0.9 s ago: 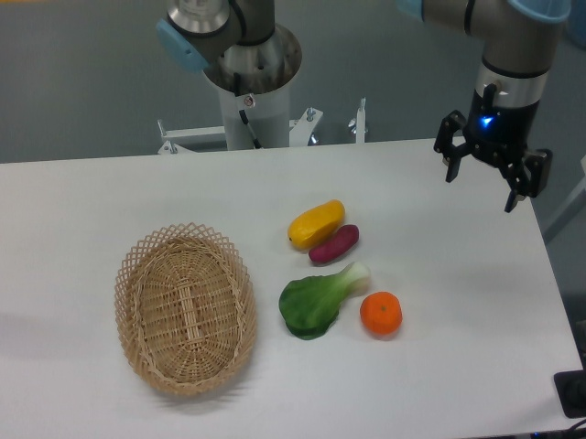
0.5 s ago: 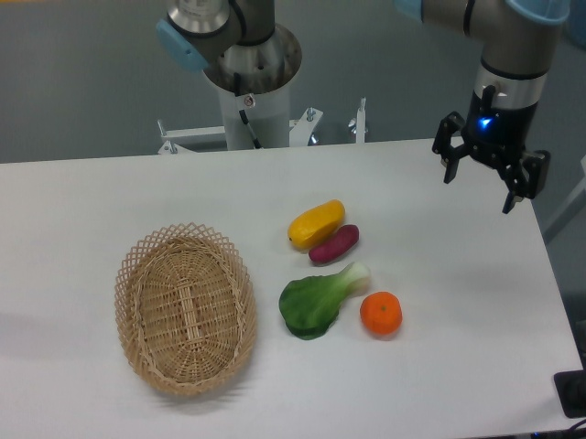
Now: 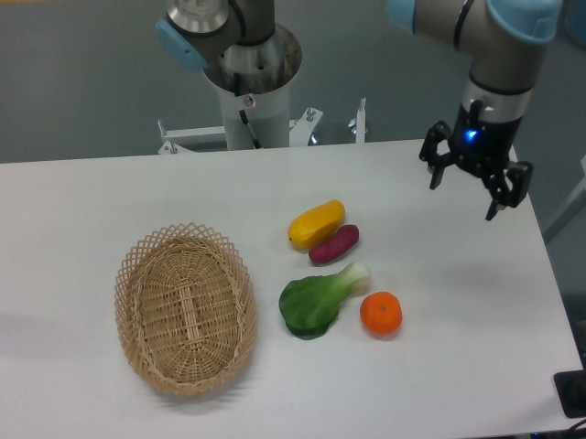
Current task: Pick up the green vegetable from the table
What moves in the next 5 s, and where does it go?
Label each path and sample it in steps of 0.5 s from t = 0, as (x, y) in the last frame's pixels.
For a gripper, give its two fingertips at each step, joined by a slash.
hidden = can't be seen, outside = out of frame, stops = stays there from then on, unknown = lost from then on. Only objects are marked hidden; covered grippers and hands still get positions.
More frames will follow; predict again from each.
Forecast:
green bok choy: (320, 302) (320, 302) (320, 302) (320, 302) (320, 302) (320, 302) (320, 302) (320, 302) (324, 301) (335, 298) (350, 297)
gripper: (492, 212)/(440, 185) (447, 247)/(399, 222) (400, 270)/(362, 239) (379, 281)/(345, 250) (371, 280)/(338, 248) (367, 285)/(338, 256) (363, 282)/(342, 262) (361, 280)/(347, 267) (366, 277)/(352, 264) (382, 274)/(366, 262) (402, 263)/(382, 253)

